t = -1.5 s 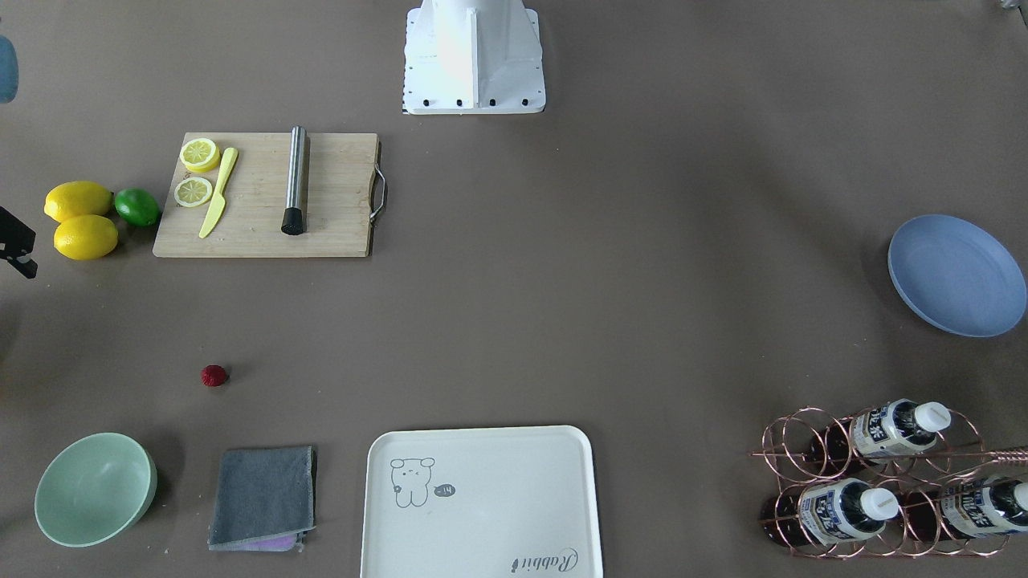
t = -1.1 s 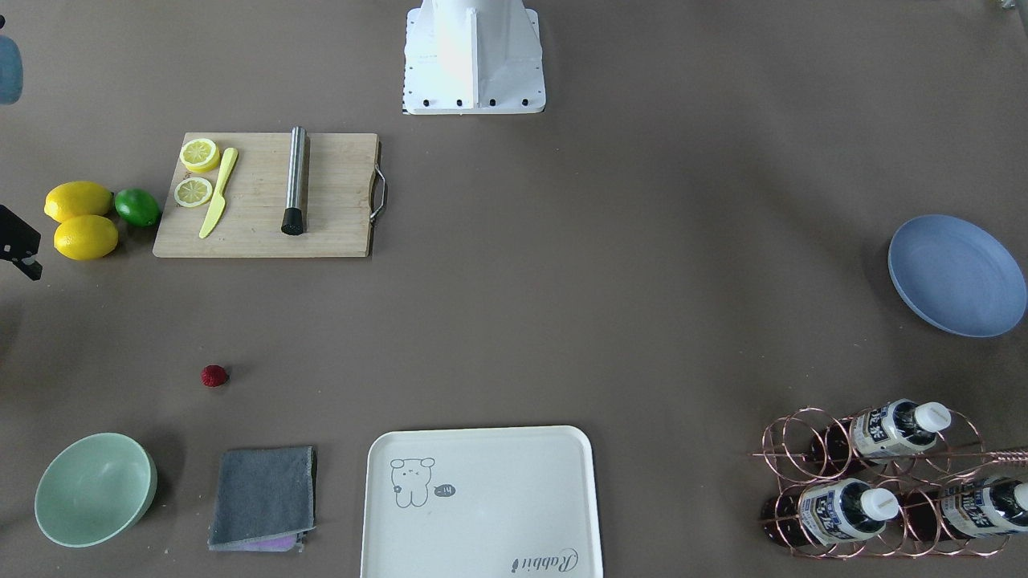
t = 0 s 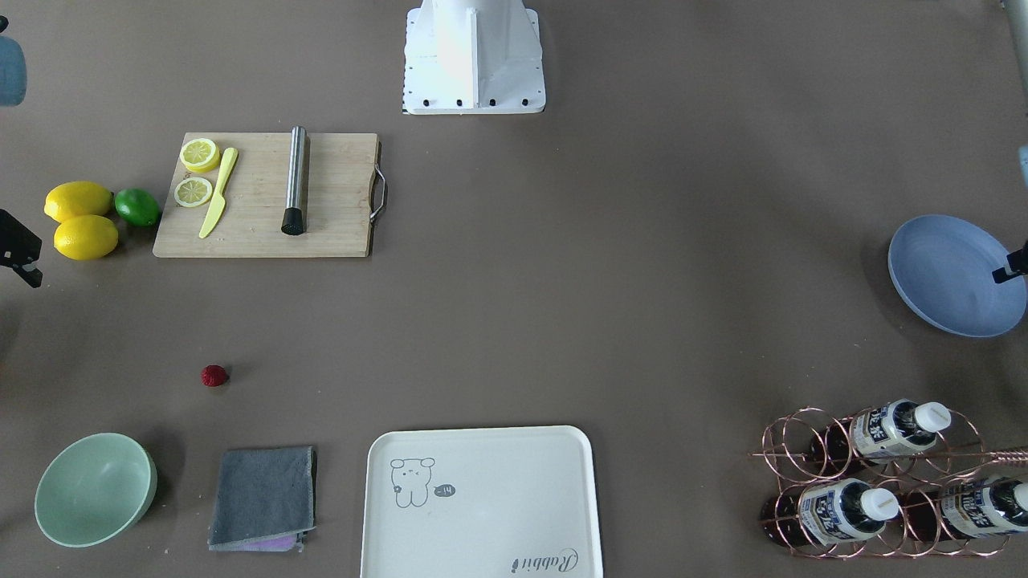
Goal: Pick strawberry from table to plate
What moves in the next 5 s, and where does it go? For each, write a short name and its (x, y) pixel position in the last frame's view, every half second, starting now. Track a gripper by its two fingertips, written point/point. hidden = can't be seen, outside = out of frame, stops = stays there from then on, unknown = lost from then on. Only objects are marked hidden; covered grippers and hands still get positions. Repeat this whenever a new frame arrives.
blue plate: (957, 275) (946, 278) (932, 279) (901, 261) (791, 261) (594, 281) (528, 289) (486, 295) stops
left gripper: (37, 286)/(0, 299) (37, 287)/(0, 300) (37, 289)/(0, 302) (38, 288)/(0, 301) (39, 288)/(0, 301) (40, 290)/(0, 303) (41, 291)/(0, 304) (42, 292)/(0, 305) (111, 308)/(46, 320) (174, 330)/(106, 340) (217, 353)/(160, 360)
right gripper: (996, 278)/(1026, 289) (992, 282)/(1011, 291) (985, 283)/(995, 290) (957, 261)/(967, 267) (849, 257)/(859, 263) (653, 274)/(661, 279) (585, 280)/(595, 285) (540, 284)/(552, 289) (614, 282)/(651, 289) outside outside

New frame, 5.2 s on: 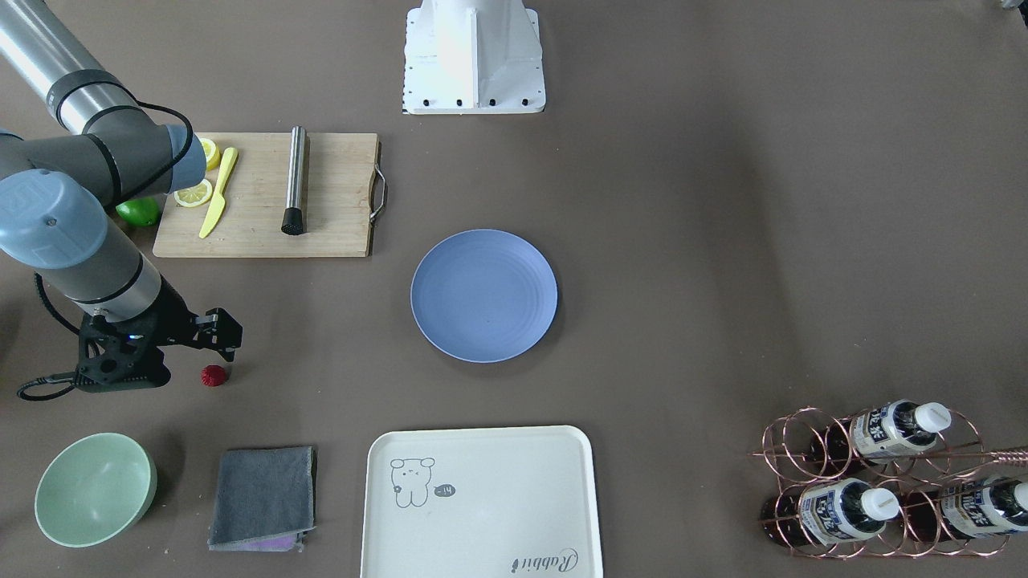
red strawberry: (214, 376) (214, 376) (220, 373) (237, 365) (255, 358) (304, 336) (405, 291) (462, 265) (472, 261) (469, 269) (472, 277)
left gripper: (230, 360)/(177, 366) (232, 373)/(188, 376) (238, 379)/(202, 379) (253, 371)/(222, 371) (267, 363)/(242, 363) (316, 340)/(293, 340) (416, 295)/(394, 295) (473, 268)/(451, 268) (483, 264)/(462, 263) (480, 272)/(460, 270) (483, 281)/(462, 279)

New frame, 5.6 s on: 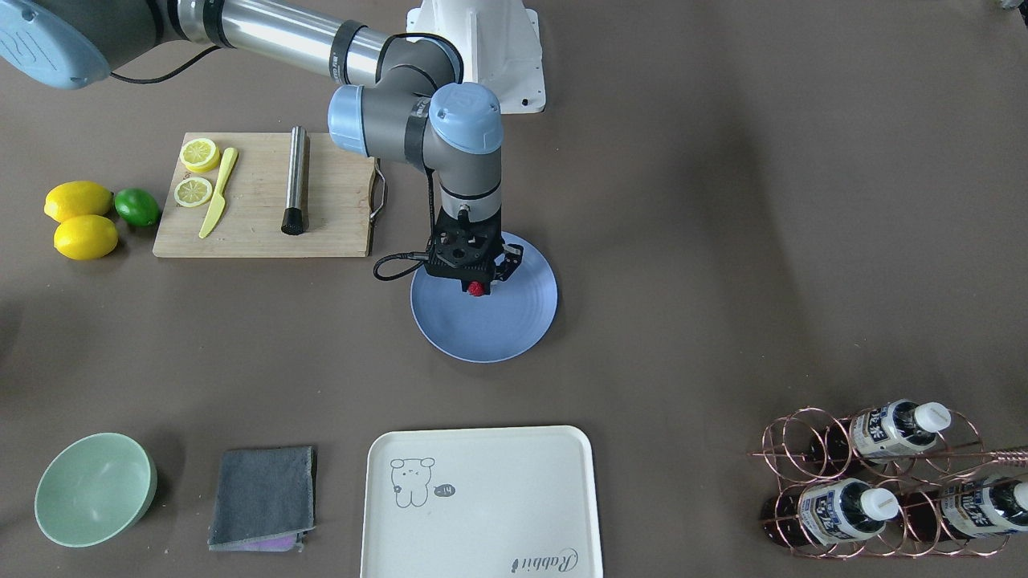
left gripper: (487, 291)/(466, 289) (498, 295)/(461, 292) (456, 299)/(401, 297) (325, 304)/(250, 307) (257, 307)/(170, 311) outside outside outside outside outside outside

